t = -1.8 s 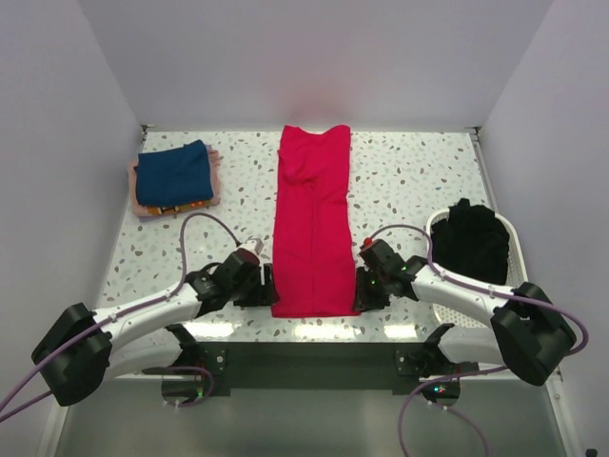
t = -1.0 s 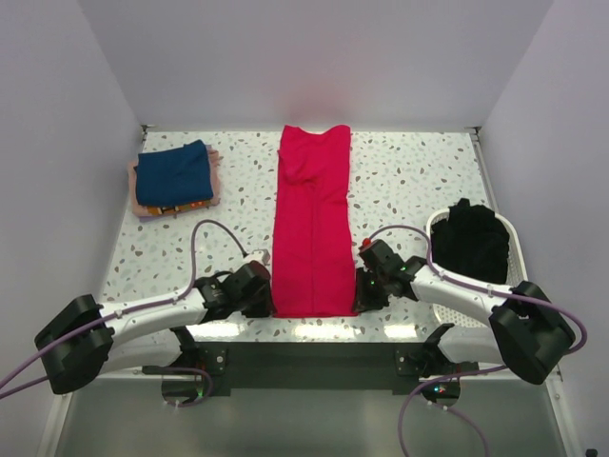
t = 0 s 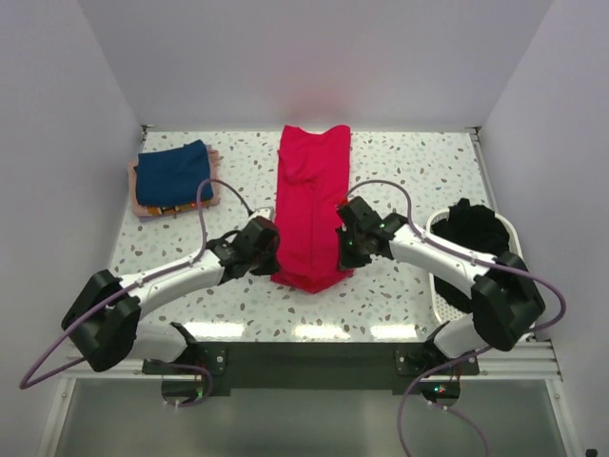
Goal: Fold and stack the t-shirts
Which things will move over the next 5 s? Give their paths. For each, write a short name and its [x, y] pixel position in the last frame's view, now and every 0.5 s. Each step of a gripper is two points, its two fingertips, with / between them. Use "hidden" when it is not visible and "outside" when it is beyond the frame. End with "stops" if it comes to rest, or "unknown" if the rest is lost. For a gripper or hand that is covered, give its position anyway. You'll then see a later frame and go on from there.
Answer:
red t-shirt: [313, 208] [313, 200] [312, 192] [312, 187] stops
robot's left gripper: [278, 266]/[278, 266] [289, 214]/[289, 214] [282, 192]/[283, 192] [284, 190]/[284, 190] [280, 187]/[280, 187] [268, 181]/[292, 177] [252, 206]/[279, 202] [253, 223]/[278, 221] [256, 230]/[279, 229] [258, 232]/[274, 231] [266, 233]/[272, 233]
robot's right gripper: [340, 267]/[340, 267] [340, 220]/[340, 220] [338, 196]/[338, 196] [340, 195]/[340, 195] [342, 191]/[342, 191] [336, 191]/[351, 190] [347, 210]/[363, 210] [344, 229]/[356, 230] [344, 237]/[354, 237] [342, 239]/[344, 239] [342, 239]/[344, 239]

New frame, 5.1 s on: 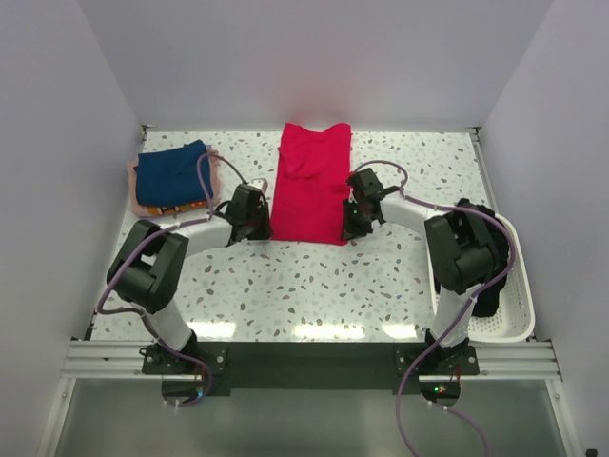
red t-shirt: [311, 185] [314, 195] [322, 232] [328, 242] [333, 248] [337, 245] [339, 240] [340, 234] [341, 224] stops
robot's left gripper: [268, 233]/[272, 233] [272, 244]/[272, 244] [274, 283]/[275, 283] [281, 301]/[281, 301] [292, 262]/[292, 262] [292, 235]/[292, 235] [297, 215]/[297, 215] [298, 195]/[303, 195] [281, 183]/[307, 181] [284, 226]/[305, 222] [289, 232]/[308, 225]
robot's right gripper: [342, 239]/[344, 239] [345, 250]/[345, 250] [358, 291]/[358, 291] [367, 311]/[367, 311] [373, 277]/[373, 277] [380, 237]/[380, 237] [380, 214]/[380, 214] [374, 193]/[374, 193] [366, 175]/[383, 176] [357, 217]/[370, 218] [356, 233]/[369, 234]

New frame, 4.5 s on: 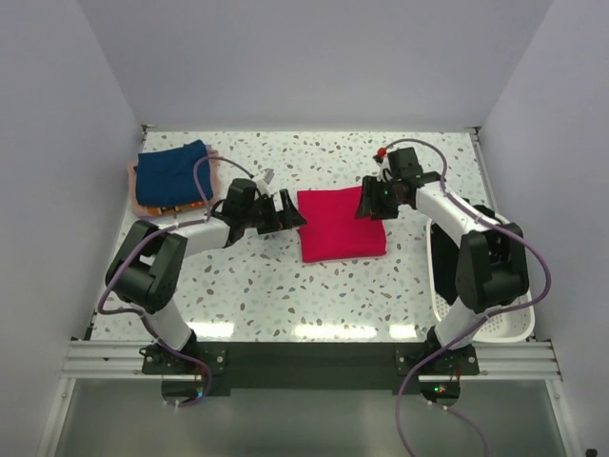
red t-shirt: [341, 224] [341, 223] [342, 223] [337, 220] [308, 204] [279, 189] [245, 176] [209, 170] [178, 164] [177, 167] [175, 169]
robot's left gripper: [284, 226]/[305, 222] [289, 232]/[308, 225] [306, 225]/[326, 219] [326, 224]/[338, 220] [318, 217]/[320, 217] [266, 179]/[268, 179] [228, 139]/[230, 139] [179, 143]/[181, 143] [163, 159]/[165, 158] [112, 177]/[143, 163] [161, 187]/[197, 180]
robot's right gripper: [357, 217]/[370, 218] [356, 233]/[369, 234] [355, 234]/[367, 235] [352, 234]/[364, 235] [351, 235]/[364, 237] [350, 235]/[364, 236] [348, 237]/[362, 237] [346, 241]/[359, 241] [344, 242]/[358, 242] [346, 239]/[363, 238] [349, 227]/[370, 225]

